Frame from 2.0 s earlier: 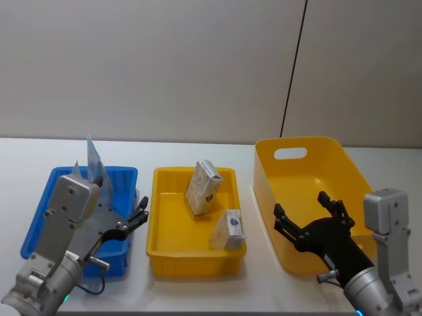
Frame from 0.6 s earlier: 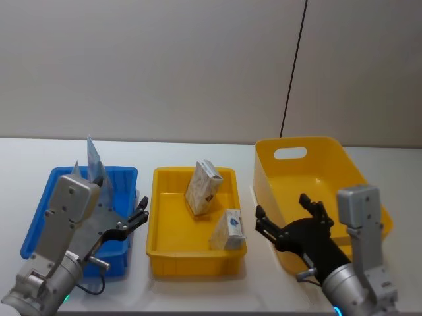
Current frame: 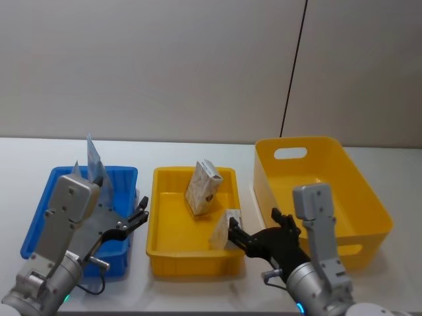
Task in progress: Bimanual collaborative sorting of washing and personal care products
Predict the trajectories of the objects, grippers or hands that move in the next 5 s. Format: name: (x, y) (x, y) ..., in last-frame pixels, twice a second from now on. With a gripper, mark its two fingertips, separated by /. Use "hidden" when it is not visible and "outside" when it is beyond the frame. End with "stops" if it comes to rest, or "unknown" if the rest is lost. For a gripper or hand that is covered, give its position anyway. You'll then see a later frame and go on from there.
small white carton with blue logo: (228, 231) (228, 231) (228, 231) (228, 231) (224, 230) (221, 226) (220, 214) (237, 189) (274, 167) (311, 169) (316, 183)
robot's right gripper: (231, 220)/(272, 210) (217, 224)/(256, 216) (212, 224)/(251, 217) (206, 224)/(244, 220) (205, 224)/(232, 222) (213, 222)/(226, 221) (213, 205)/(226, 204) (225, 173)/(238, 171) (273, 149)/(287, 147) (306, 149)/(318, 147) (313, 159)/(323, 158)

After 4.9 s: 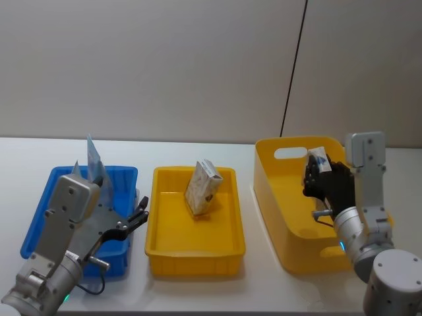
small white carton with blue logo: (319, 176) (303, 210) (296, 223) stops
robot's left gripper: (102, 179)/(145, 200) (102, 179)/(145, 201) (102, 179)/(145, 200) (102, 179)/(145, 200) (84, 179)/(129, 198) (50, 182)/(96, 196) (45, 185)/(90, 199) (52, 187)/(94, 201) (56, 189)/(96, 202) (65, 192)/(90, 199) (72, 193)/(86, 197)
robot's right gripper: (313, 158)/(322, 156) (306, 163)/(333, 159) (296, 163)/(338, 157) (277, 159)/(319, 149) (268, 157)/(309, 146) (265, 157)/(307, 146) stops

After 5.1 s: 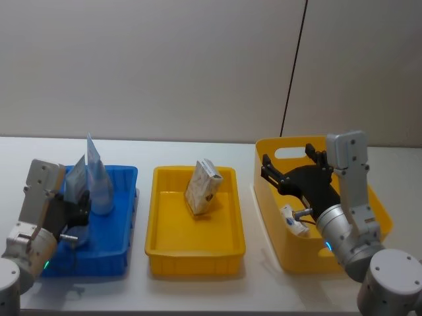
light blue refill pouch: (76, 204) (90, 185) (104, 166) (122, 151) (158, 147) (194, 144) (200, 143) stops
robot's left gripper: (73, 190)/(86, 194) (79, 166)/(90, 168) (87, 146)/(99, 150) (124, 137)/(135, 142) (174, 133)/(185, 138) (194, 131)/(205, 137) (201, 131)/(211, 137) stops
robot's right gripper: (264, 156)/(306, 145) (264, 156)/(306, 145) (264, 156)/(306, 145) (264, 156)/(306, 145) (264, 156)/(306, 145) (260, 158)/(301, 146) (242, 167)/(280, 150) (222, 181)/(256, 158) (209, 190)/(239, 162) (197, 192)/(225, 162) (185, 191)/(212, 160)

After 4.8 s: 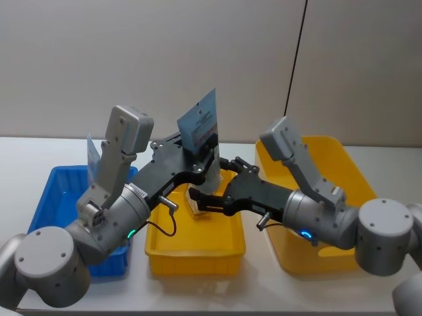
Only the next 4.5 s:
light blue refill pouch: (202, 143) (202, 142) (203, 142) (212, 136) (238, 129) (271, 132) (304, 141) (330, 163) (325, 197) (323, 199)
robot's left gripper: (203, 131)/(214, 137) (203, 131)/(214, 137) (199, 128)/(219, 139) (190, 123)/(228, 145) stops
robot's right gripper: (189, 191)/(216, 161) (183, 184)/(205, 160) (183, 179)/(200, 160) (188, 170)/(206, 153) (213, 158)/(234, 145) (248, 154)/(271, 146) (284, 161)/(309, 157) (309, 177)/(336, 175) (308, 184)/(347, 184) (308, 182)/(348, 182)

